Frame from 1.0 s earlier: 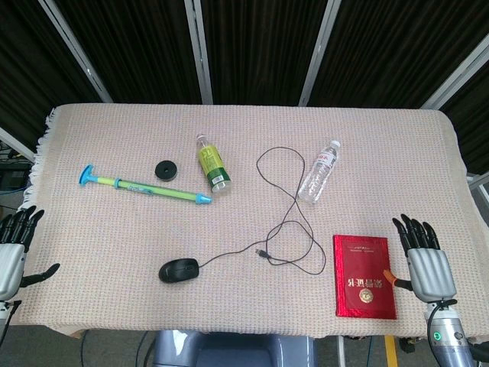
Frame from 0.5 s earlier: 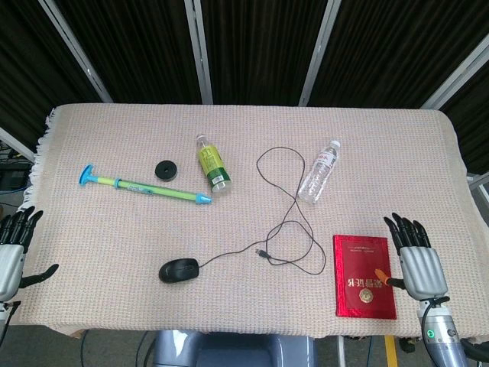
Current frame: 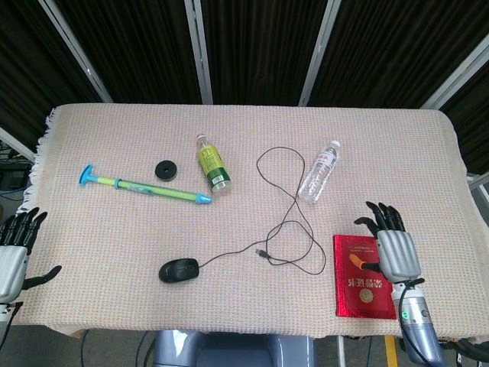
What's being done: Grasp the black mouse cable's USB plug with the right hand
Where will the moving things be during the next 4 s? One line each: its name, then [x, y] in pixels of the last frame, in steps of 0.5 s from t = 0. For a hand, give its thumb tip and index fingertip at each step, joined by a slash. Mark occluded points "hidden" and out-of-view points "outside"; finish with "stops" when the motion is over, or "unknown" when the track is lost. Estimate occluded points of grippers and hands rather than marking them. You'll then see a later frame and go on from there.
black mouse cable's USB plug: [262, 253] [262, 253] [262, 253] [262, 253] [262, 253] [262, 253] [263, 253] [259, 244] [276, 234]
right robot hand: [351, 255]/[355, 222] [293, 258]/[295, 241] [270, 269]/[272, 251] [270, 261]/[273, 251] [268, 258]/[271, 247] [264, 258]/[266, 251] [262, 258]/[265, 251] [261, 251]/[264, 243] [276, 241]/[280, 233]

